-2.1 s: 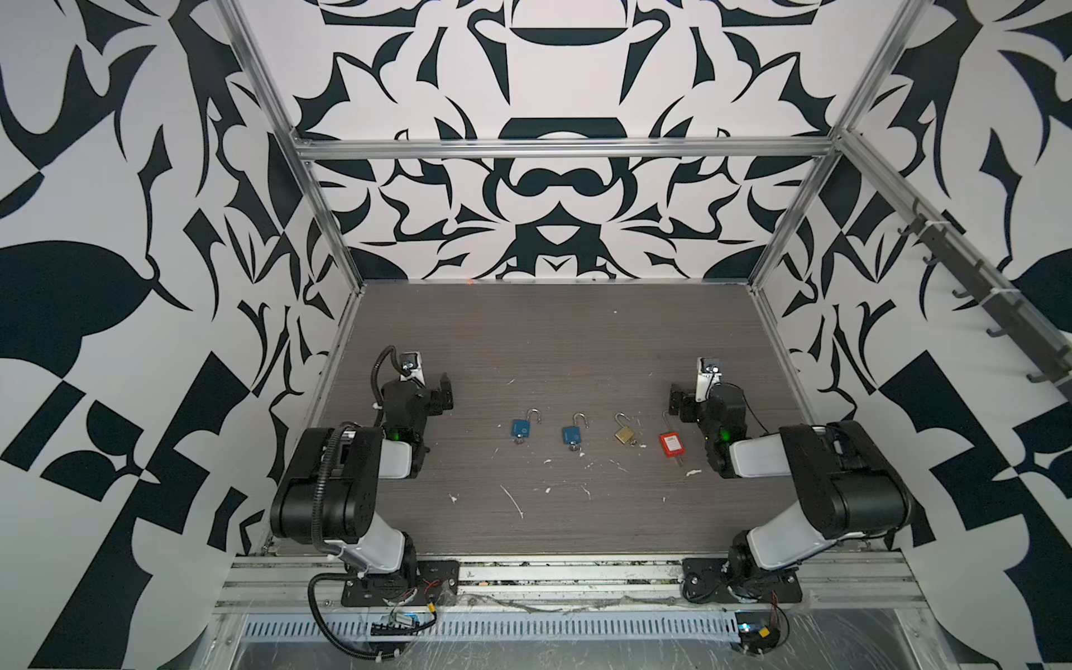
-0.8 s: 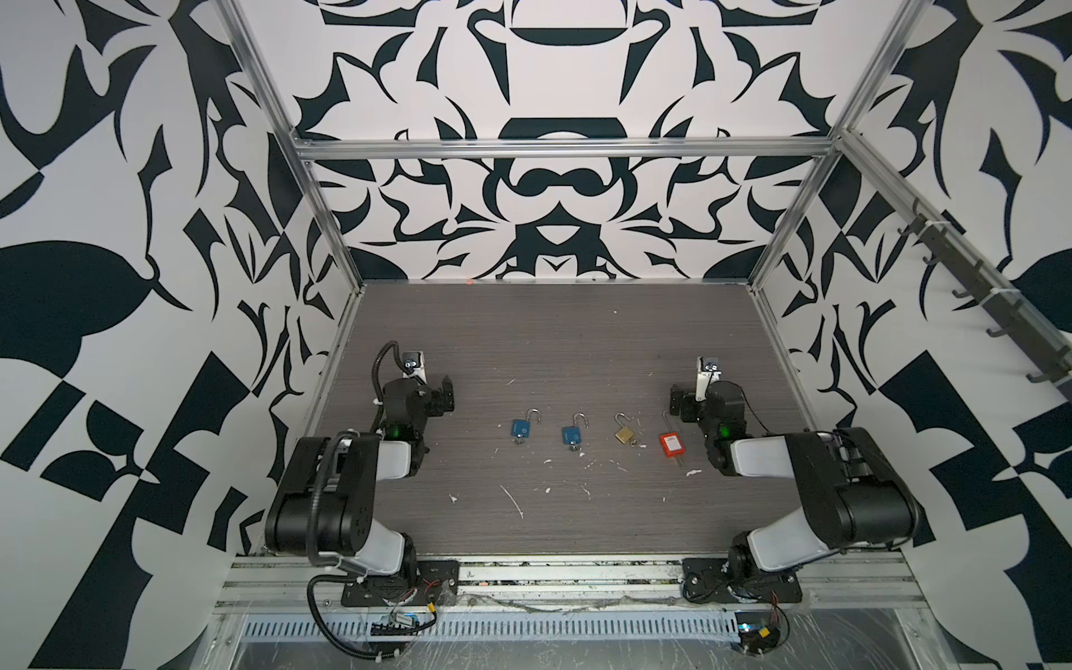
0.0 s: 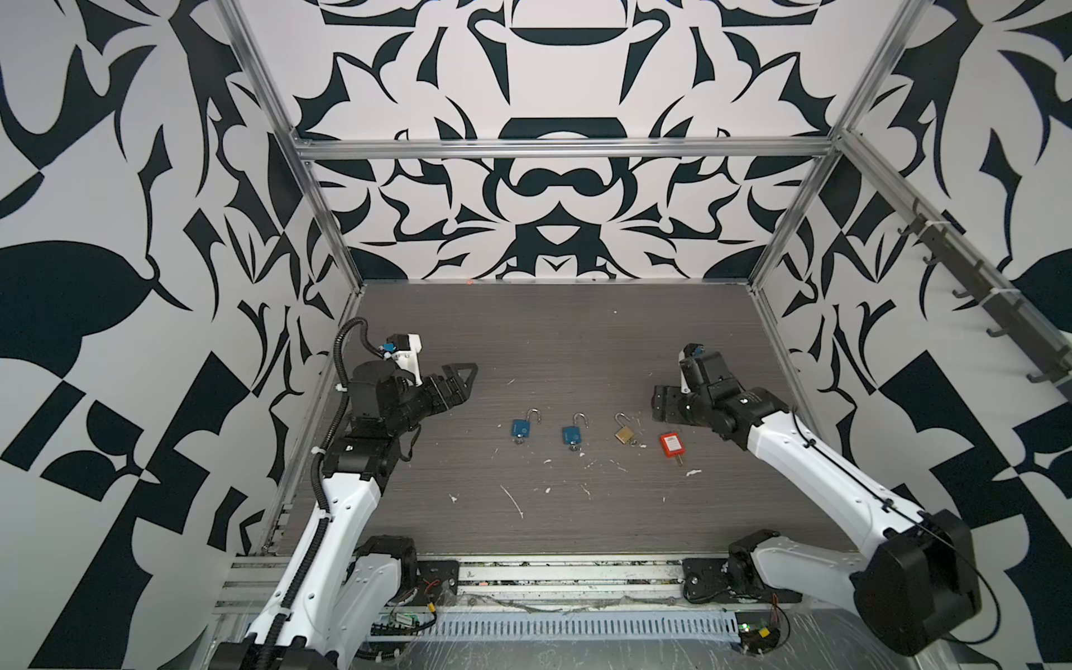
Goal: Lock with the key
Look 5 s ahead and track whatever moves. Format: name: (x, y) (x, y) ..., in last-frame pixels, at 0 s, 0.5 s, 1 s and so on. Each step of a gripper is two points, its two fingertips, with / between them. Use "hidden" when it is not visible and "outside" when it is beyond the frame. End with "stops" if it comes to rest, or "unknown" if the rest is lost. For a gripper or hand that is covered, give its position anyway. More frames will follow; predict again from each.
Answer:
red padlock: (670, 442) (670, 442) (668, 442) (667, 442) (646, 427) (611, 402) (559, 410) (539, 425) (541, 417) (545, 404) (546, 403)
robot's left gripper: (444, 378)/(476, 367) (458, 391)/(485, 380) (460, 397)/(487, 385) (464, 396)/(490, 384) (466, 406)/(490, 393) (473, 402)/(499, 389) (486, 392)/(510, 380) (505, 383)/(526, 378) (530, 389)/(544, 389) (534, 389)/(544, 389) (539, 390)/(545, 389)
robot's right gripper: (655, 402)/(694, 406) (654, 436)/(684, 441) (656, 442)/(683, 446) (658, 444)/(678, 448) (658, 446)/(674, 448) (618, 408)/(634, 404) (545, 425)/(555, 412) (536, 439)/(545, 426) (541, 424)/(550, 411) (547, 415)/(558, 402) (545, 416)/(556, 403)

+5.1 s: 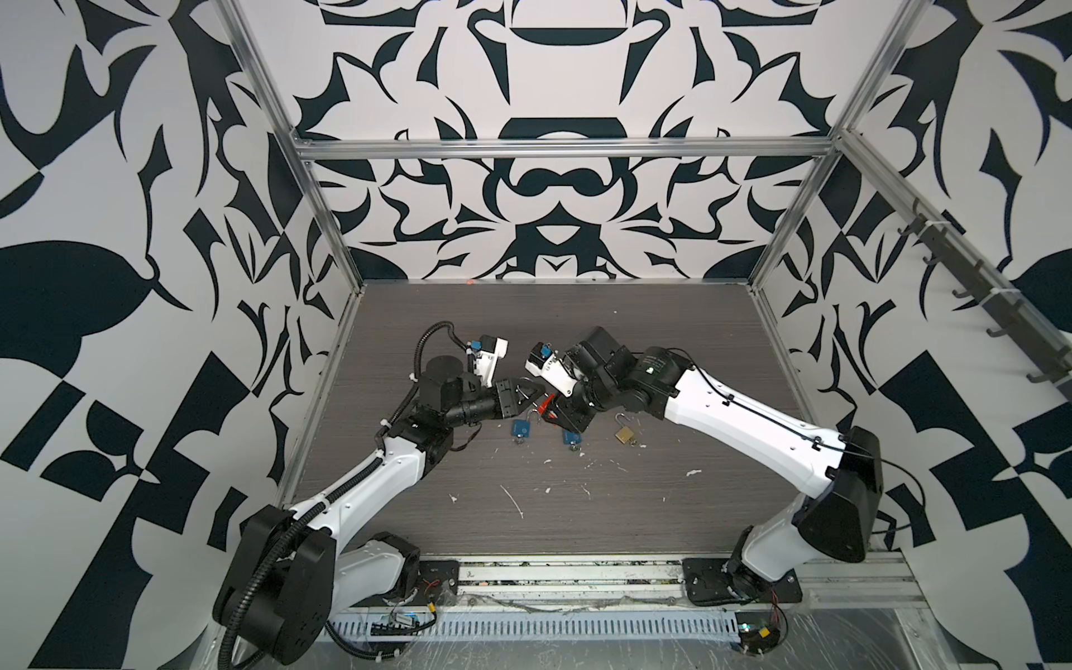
red padlock: (546, 404) (544, 399) (514, 390) (522, 369) (535, 370) (542, 372) (546, 373) (549, 372) (561, 373) (581, 385) (585, 399)
small silver key: hidden hidden (533, 394) (543, 373) (556, 375) hidden hidden hidden hidden (602, 388) (608, 401)
robot's left gripper: (541, 390)/(546, 389) (543, 384)/(544, 383) (501, 381)/(501, 380) (509, 364)/(509, 362) (520, 364)/(520, 363) (529, 361)/(529, 359) (533, 362)/(533, 361) (536, 361)/(536, 360) (526, 371)/(535, 350) (509, 383)/(529, 384) (535, 388)/(547, 393)
robot's right gripper: (545, 417)/(555, 404) (544, 411)/(554, 397) (578, 361)/(593, 362) (555, 373)/(566, 360) (533, 385)/(545, 360) (534, 387)/(546, 362) (542, 382)/(550, 366) (546, 378)/(550, 370) (566, 368)/(568, 365) (581, 390)/(582, 392) (585, 398)/(585, 400)

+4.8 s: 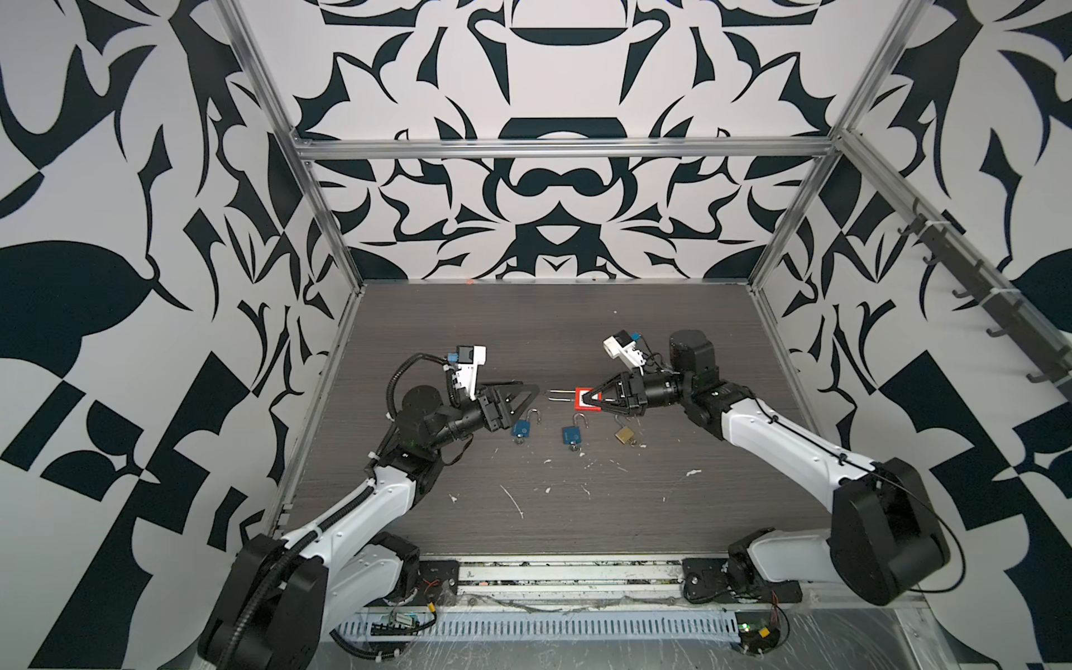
robot's left gripper: (523, 385)/(538, 389) (547, 389)/(556, 395) (554, 394)/(560, 396) (561, 394)/(561, 394) (567, 393)/(568, 393) (580, 392)/(580, 392) (565, 386)/(570, 385) (546, 383)/(555, 386) (568, 389)/(579, 392) (576, 391)/(585, 393) (579, 386)/(583, 386)

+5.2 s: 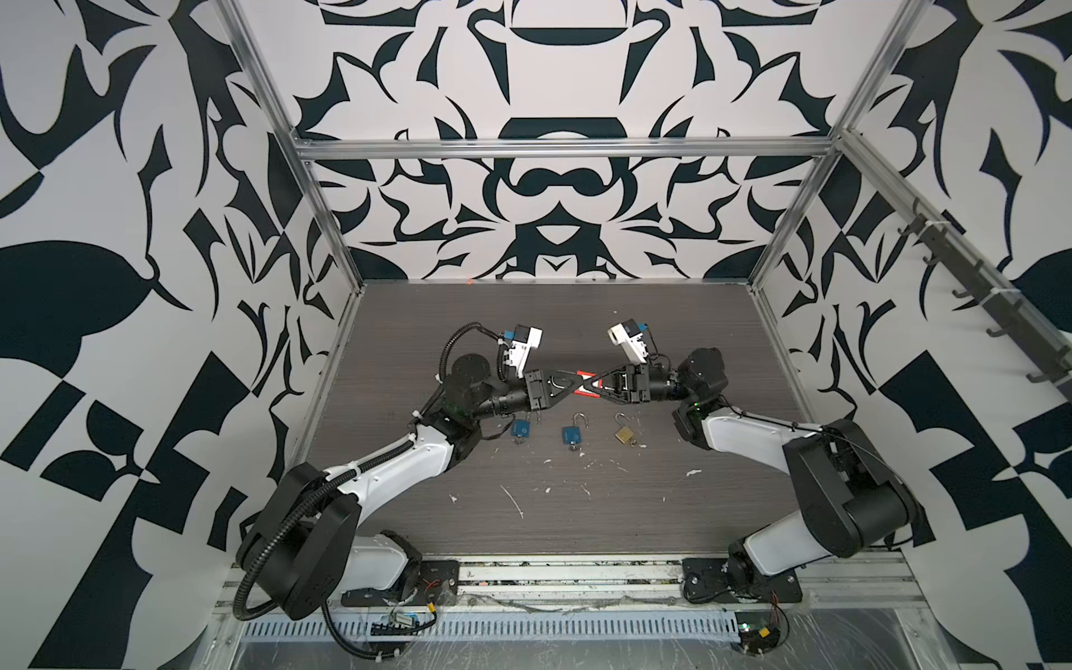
red padlock: (585, 384) (579, 384) (578, 381) (578, 379) (574, 379) (561, 369) stops
small silver key: (608, 385) (603, 387) (600, 384) (599, 381) (595, 381) (581, 373) stops
robot's left gripper: (581, 383)/(584, 382) (577, 382)/(580, 381) (572, 380)/(575, 379) (574, 379)/(578, 377) (577, 382)/(579, 381) (560, 372)/(563, 371) (555, 363)/(557, 359) stops
robot's right gripper: (583, 386)/(581, 387) (585, 383)/(582, 385) (587, 381)/(585, 382) (586, 379)/(585, 381) (585, 380)/(584, 381) (612, 362)/(615, 370) (614, 369)/(613, 383) (592, 366)/(589, 380) (585, 359)/(582, 373) (580, 360)/(578, 367) (575, 363)/(574, 365)

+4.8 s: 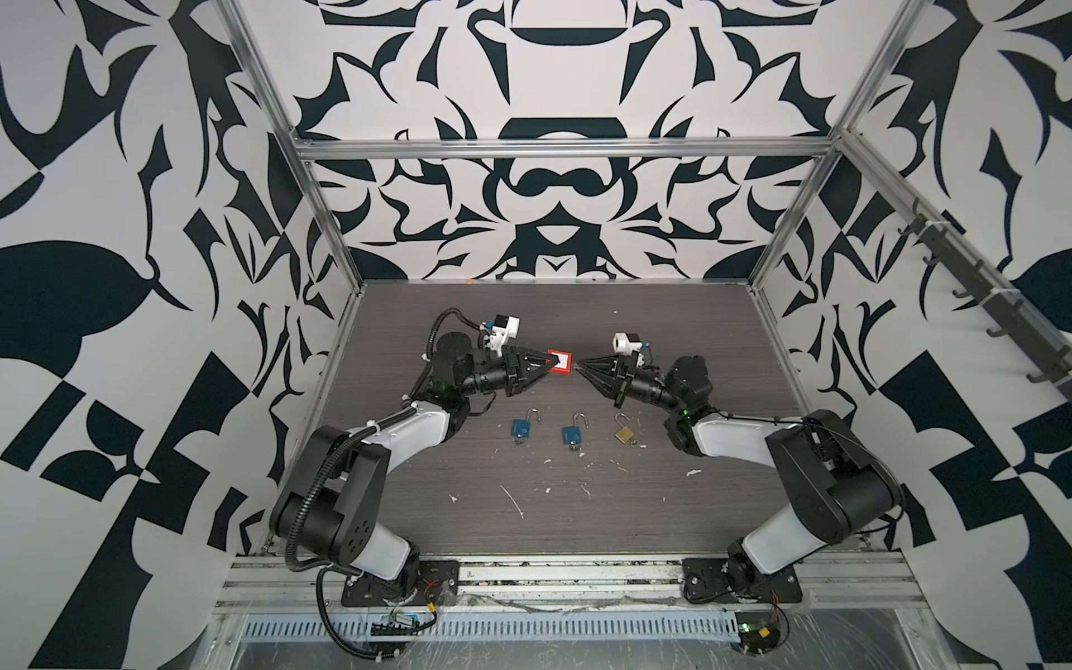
red padlock: (558, 362) (558, 364) (561, 367) (554, 376) (547, 385) (552, 385) (560, 382) (581, 376) (598, 367) (604, 368) (620, 379)
small silver key: (578, 365) (578, 365) (584, 370) (618, 385) (653, 401) (667, 414) (675, 426) (676, 425) (674, 410) stops
robot's left gripper: (557, 365)/(558, 361) (557, 367)/(559, 362) (559, 368)/(560, 364) (550, 369)/(554, 366) (543, 387)/(549, 385) (545, 388)/(550, 387) (556, 386)/(561, 385) (582, 380)/(587, 379) (598, 367)/(603, 365) (602, 370)/(606, 368) (633, 364)/(638, 364)
robot's right gripper: (578, 363)/(577, 367) (574, 366)/(573, 367) (580, 368)/(580, 368) (632, 369)/(632, 369) (665, 399)/(665, 399) (673, 418)/(674, 419) (678, 425)/(678, 425) (678, 425)/(679, 426) (678, 409)/(678, 409) (678, 401)/(685, 413) (701, 406)/(712, 418)

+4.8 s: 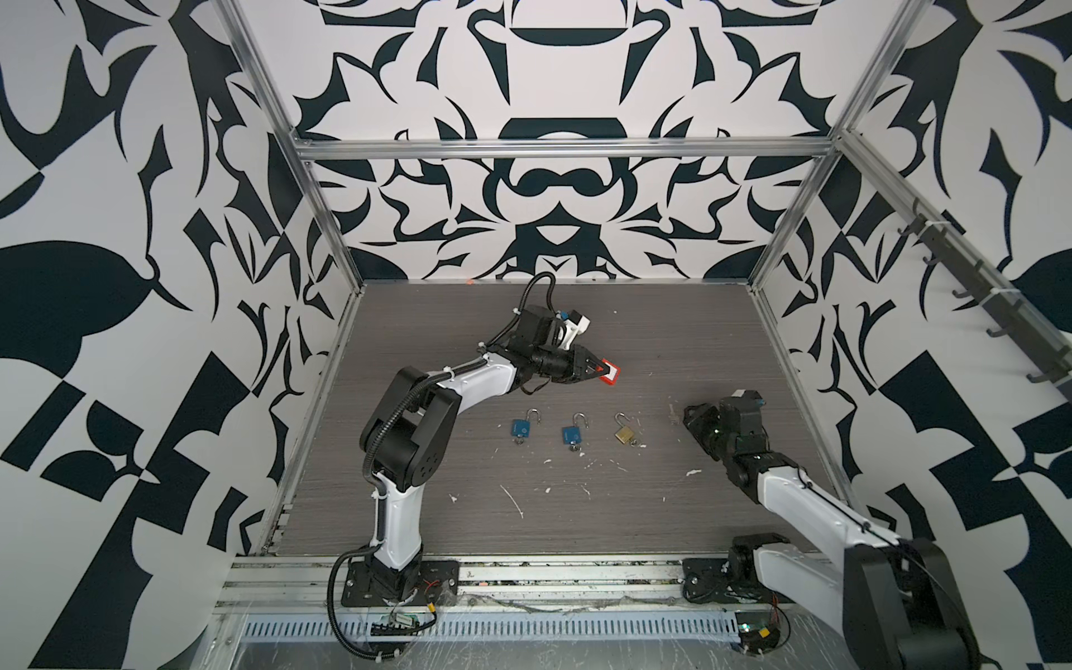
red padlock: (606, 372) (641, 389) (662, 411) (663, 424) (663, 422) (663, 422) hidden hidden (663, 422) hidden hidden
robot's left gripper: (605, 373)/(610, 371) (659, 383)/(663, 383) (660, 409)/(664, 411) (660, 415)/(673, 420) (623, 359)/(656, 375) (562, 410)/(601, 418) (542, 415)/(583, 422) (512, 413)/(556, 419) (521, 409)/(563, 418) (526, 402)/(564, 409) (534, 406)/(571, 413)
robot's right gripper: (688, 410)/(698, 423) (704, 407)/(716, 419) (700, 406)/(712, 418) (694, 404)/(706, 415) (682, 391)/(693, 400) (608, 408)/(623, 408) (586, 432)/(605, 426) (598, 448)/(620, 438) (623, 427)/(645, 422) (611, 432)/(631, 426) (613, 444)/(633, 439)

